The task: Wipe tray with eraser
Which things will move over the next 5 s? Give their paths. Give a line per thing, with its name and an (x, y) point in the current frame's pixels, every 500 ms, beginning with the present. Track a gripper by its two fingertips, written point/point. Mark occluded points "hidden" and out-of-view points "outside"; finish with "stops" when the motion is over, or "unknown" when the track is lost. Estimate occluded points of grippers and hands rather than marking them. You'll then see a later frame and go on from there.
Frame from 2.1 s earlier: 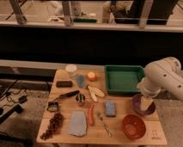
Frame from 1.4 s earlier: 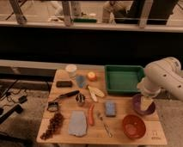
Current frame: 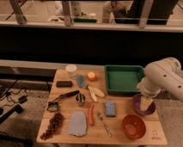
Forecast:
robot's right gripper: (143, 108)/(138, 87) (132, 106)/(125, 85) (115, 105)/(107, 84) (115, 105)/(107, 84) (109, 103)/(100, 83) (94, 97)/(85, 79) (86, 93)/(77, 77) (87, 93)/(77, 77) (80, 92)/(70, 76) (73, 90)/(63, 74) (71, 89)/(61, 74)

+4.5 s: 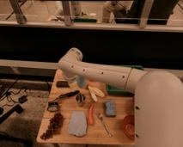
robot's right gripper: (73, 90)/(63, 74) (71, 89)/(61, 74) (68, 89)/(58, 75) (65, 89)/(55, 75) (66, 89)/(55, 76) (67, 88)/(56, 76) (67, 88)/(56, 75) (66, 86)/(55, 74) (64, 87)/(54, 75) (65, 87)/(55, 75) (65, 88)/(55, 77)

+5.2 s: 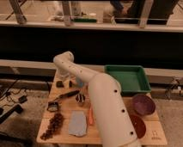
robot's right gripper: (66, 88)/(56, 77) (67, 89)/(57, 78) (67, 89)/(58, 78) (68, 89)/(58, 79) (68, 89)/(58, 79) (68, 90)/(58, 79) (68, 90)/(57, 80) (67, 89)/(58, 81) (64, 87)/(60, 84) stops

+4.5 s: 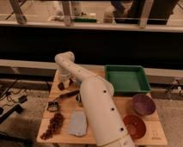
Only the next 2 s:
black rectangular eraser: (65, 84) (65, 82) (65, 80) (70, 76) (81, 76)
robot's right gripper: (64, 87)/(61, 84) (63, 86)/(60, 83) (62, 82)/(59, 79) (67, 78)/(64, 75) (78, 78)/(76, 74)

